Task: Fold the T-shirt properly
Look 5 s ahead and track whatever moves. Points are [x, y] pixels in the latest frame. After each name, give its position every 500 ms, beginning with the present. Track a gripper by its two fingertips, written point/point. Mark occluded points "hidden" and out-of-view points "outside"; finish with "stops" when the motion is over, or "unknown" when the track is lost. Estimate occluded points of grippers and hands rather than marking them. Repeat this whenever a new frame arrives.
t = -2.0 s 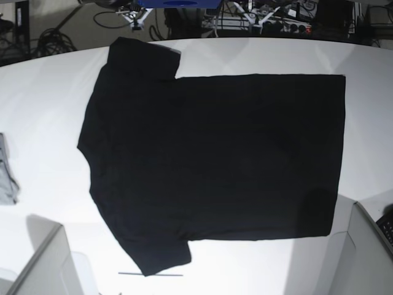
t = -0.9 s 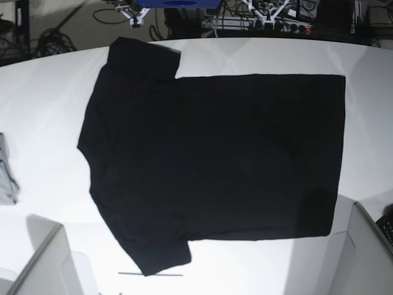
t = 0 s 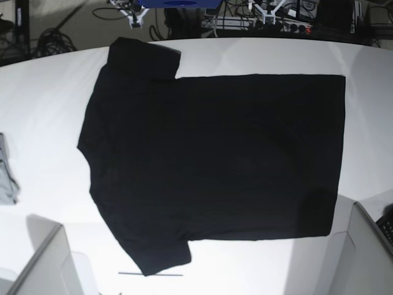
robot's left gripper: [261, 5]/[260, 5] outside outside [314, 12]/[314, 11] [318, 22]/[318, 22] [331, 48]/[331, 48] [365, 83]/[352, 83] outside/[378, 79] outside/[375, 76] [384, 69]/[366, 72] [373, 65]/[355, 68]
robot's right gripper: [141, 7]/[141, 7] outside outside [104, 6]/[103, 6] [76, 25]/[76, 25] [87, 56]/[86, 56] [99, 80]/[87, 71] [96, 87]/[87, 76] [111, 82]/[102, 72] [112, 81]/[106, 72] [109, 75]/[108, 74]

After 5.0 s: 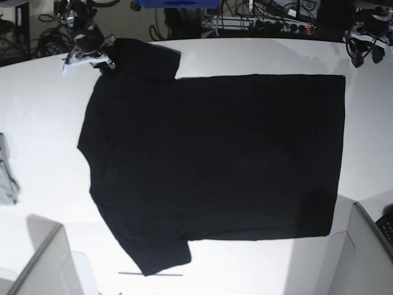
black T-shirt: [206, 155] [206, 155] [206, 155] [206, 155] [207, 149] [209, 138] [210, 139] [211, 143] [213, 152] [212, 160] [213, 164]
robot's left gripper: [373, 65]/[355, 68] [360, 78]/[343, 82] [344, 85]/[329, 88] [339, 88]/[333, 90] [337, 83]/[336, 83] [338, 65]/[338, 65] [340, 76]/[339, 76] [350, 86]/[349, 86] [354, 94]/[353, 94] [358, 111]/[357, 111] [359, 114]/[359, 114]
robot's right gripper: [109, 75]/[108, 74] [109, 73]/[109, 73] [110, 72]/[110, 72] [110, 72]/[110, 72] [109, 68]/[109, 68] [109, 58]/[108, 58] [108, 76]/[107, 75] [114, 99]/[113, 99] [114, 126]/[114, 125] [114, 136]/[114, 135] [114, 145]/[114, 145]

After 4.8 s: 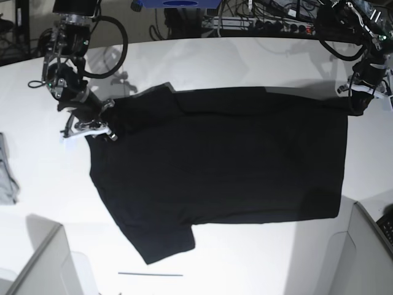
robot's left gripper: [357, 111]/[357, 112] [362, 119]/[362, 120] [354, 126]/[353, 127] [356, 137]/[355, 137] [354, 143]/[354, 143] [353, 146]/[352, 147] [356, 148]/[351, 151] [373, 153]/[353, 164] outside/[385, 166] [386, 102]/[366, 109] [386, 96]/[365, 103]
robot's right gripper: [114, 145]/[114, 145] [115, 150]/[115, 150] [115, 157]/[115, 157] [116, 159]/[116, 159] [116, 161]/[116, 161] [117, 158]/[117, 158] [118, 159]/[117, 156] [113, 172]/[108, 162] [105, 175]/[99, 166] [100, 122]/[96, 109] [96, 114]/[92, 99]

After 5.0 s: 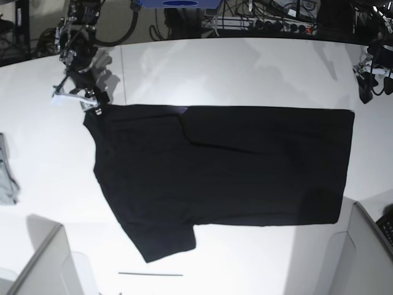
black T-shirt: [213, 169] [213, 169] [213, 169] [213, 169] [213, 169] [213, 169] [213, 169] [213, 167] [213, 159] [213, 150] [213, 136]
robot's left gripper: [386, 96]/[365, 103] [378, 91]/[377, 91] [385, 86]/[365, 95] [379, 89]/[360, 99] [373, 106]/[357, 118] [367, 120]/[352, 133] [357, 129]/[341, 140] [349, 133]/[348, 134] [346, 120]/[346, 120] [352, 111]/[351, 111] [350, 86]/[349, 86]
robot's right gripper: [96, 114]/[92, 99] [95, 120]/[91, 105] [95, 126]/[91, 111] [95, 115]/[95, 114] [95, 115]/[95, 113] [96, 115]/[96, 114] [100, 115]/[100, 114] [99, 115]/[99, 114] [90, 112]/[90, 111] [84, 99]/[83, 98] [80, 84]/[80, 82]

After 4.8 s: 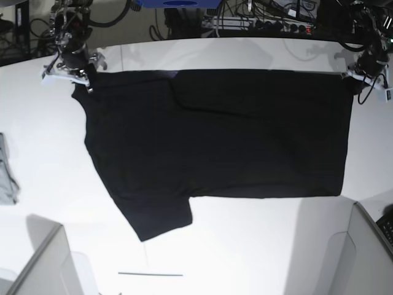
black T-shirt: [213, 139] [213, 131] [214, 123] [214, 119] stops
robot's left gripper: [351, 97]/[350, 97] [349, 78]/[349, 78] [359, 80]/[359, 81] [362, 78]/[353, 80] outside/[380, 89] [386, 102]/[386, 102] stops
robot's right gripper: [80, 89]/[79, 88] [79, 79]/[78, 78] [81, 68]/[80, 67] [81, 73]/[78, 64] [51, 78]/[46, 61] [85, 133]/[76, 119] [96, 169]/[85, 155] [88, 193]/[79, 178] [105, 212]/[93, 199] [129, 210]/[114, 201] [134, 206]/[119, 198]

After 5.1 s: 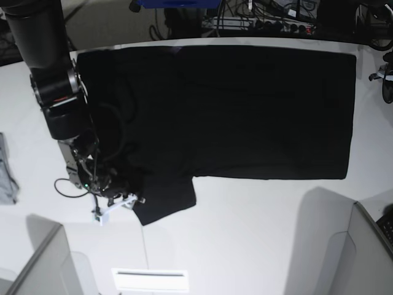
robot's left gripper: [386, 102]/[386, 102] [387, 102]/[386, 102] outside/[383, 131] [380, 159]/[358, 167] [363, 168]/[343, 177] [358, 180]/[337, 188] [349, 182]/[330, 193] [338, 181]/[334, 182] [339, 180]/[339, 181] [342, 176]/[341, 176] [345, 176]/[344, 176]
robot's right gripper: [135, 205]/[120, 198] [128, 197]/[128, 197] [129, 197]/[128, 197] [129, 198]/[129, 197] [128, 197]/[128, 197] [128, 198]/[127, 197] [127, 197]/[126, 197] [124, 197]/[124, 197] [124, 198]/[124, 198] [123, 205]/[123, 205] [112, 200]/[111, 200]

